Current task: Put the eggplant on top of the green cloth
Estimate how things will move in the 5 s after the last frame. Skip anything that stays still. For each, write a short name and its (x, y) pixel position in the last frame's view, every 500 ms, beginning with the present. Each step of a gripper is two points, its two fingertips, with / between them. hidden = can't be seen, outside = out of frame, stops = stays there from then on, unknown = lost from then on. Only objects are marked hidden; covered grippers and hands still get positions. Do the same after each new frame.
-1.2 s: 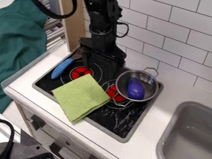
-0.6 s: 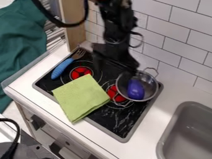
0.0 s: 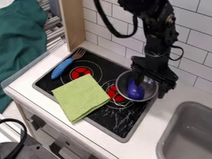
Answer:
purple eggplant: (135, 89) (124, 89) (121, 88) (121, 87) (121, 87) (121, 87) (121, 88) (120, 90) (121, 90) (122, 69) (94, 61)
steel pan with two handles: (137, 86) (127, 87) (124, 87) stops
black robot gripper: (137, 85)/(161, 98) (131, 81)/(153, 92) (127, 71)/(149, 80) (117, 66)/(138, 76) (105, 70)/(125, 80) (106, 75)/(124, 86) (111, 79)/(129, 90) (113, 84)/(131, 95) (115, 86)/(131, 95) (117, 69)/(132, 78) (88, 62)/(105, 69)

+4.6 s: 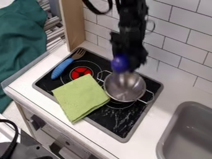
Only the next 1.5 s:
purple eggplant: (122, 62) (90, 64) (73, 81) (80, 90)
black robot gripper: (117, 64)/(132, 72) (85, 65)/(101, 73) (66, 82)/(83, 91) (72, 86)/(90, 96)

